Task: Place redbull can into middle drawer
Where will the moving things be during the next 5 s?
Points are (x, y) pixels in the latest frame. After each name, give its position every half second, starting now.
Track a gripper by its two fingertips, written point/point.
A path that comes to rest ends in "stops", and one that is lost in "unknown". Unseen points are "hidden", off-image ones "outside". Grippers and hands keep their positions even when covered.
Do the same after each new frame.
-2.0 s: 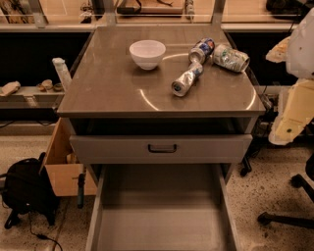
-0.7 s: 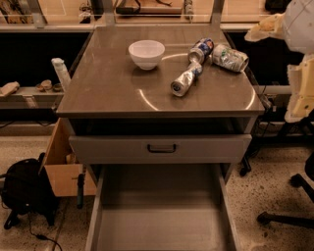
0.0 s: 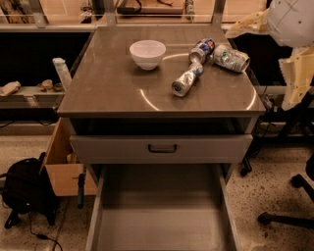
robot gripper with yellow fingers: (226, 36)/(285, 108) (217, 27)/(270, 99) (215, 22)/(264, 95) (214, 18)/(259, 87) (216, 13)/(257, 77) (213, 17)/(249, 78) (200, 22)/(235, 78) (185, 27)/(221, 79) (171, 33)/(206, 81) (162, 37)/(197, 82) (166, 40)/(199, 86)

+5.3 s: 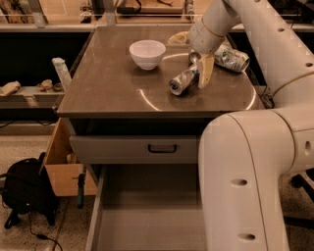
crushed silver Red Bull can: (186, 79) (186, 79) (186, 79) (186, 79) (184, 77) (180, 74) (179, 73) (178, 73) (184, 71) (195, 71) (209, 76)
robot gripper with yellow fingers: (168, 42)/(201, 88) (166, 44)/(198, 88) (167, 49)/(199, 92) (166, 56)/(199, 96) (169, 63)/(192, 90) (174, 67)/(183, 84) (174, 66)/(181, 83) (173, 66)/(181, 82) (178, 64)/(188, 81) (187, 65)/(201, 81) (201, 70)/(217, 85)

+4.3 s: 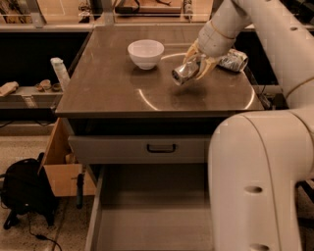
crushed silver Red Bull can: (190, 69) (204, 75) (210, 85) (211, 98) (212, 109) (215, 126) (217, 141) (219, 152) (221, 154) (224, 157) (224, 161)
robot gripper with yellow fingers: (183, 63)/(196, 79) (196, 68)/(212, 84) (201, 79)/(218, 94) (201, 91)/(219, 107) (202, 102)/(219, 119) (206, 118)/(222, 136) (209, 132)/(223, 152) (211, 141)/(222, 163) (216, 144)/(223, 166) (219, 148)/(223, 170) (221, 152)/(224, 174)

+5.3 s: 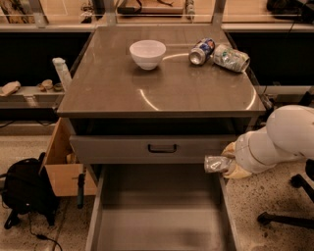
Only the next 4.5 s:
crushed silver Red Bull can: (225, 164) (223, 175) (219, 187) (213, 200) (207, 212) (202, 220) (201, 228) (201, 228) (201, 227) (202, 231)
robot gripper with yellow fingers: (221, 155)/(224, 176) (220, 166)/(223, 186) (217, 178)/(219, 199) (212, 191)/(213, 211) (206, 204)/(207, 223) (201, 212)/(202, 231) (200, 220)/(199, 239) (200, 219)/(199, 239) (200, 219)/(199, 238) (200, 212)/(201, 244)

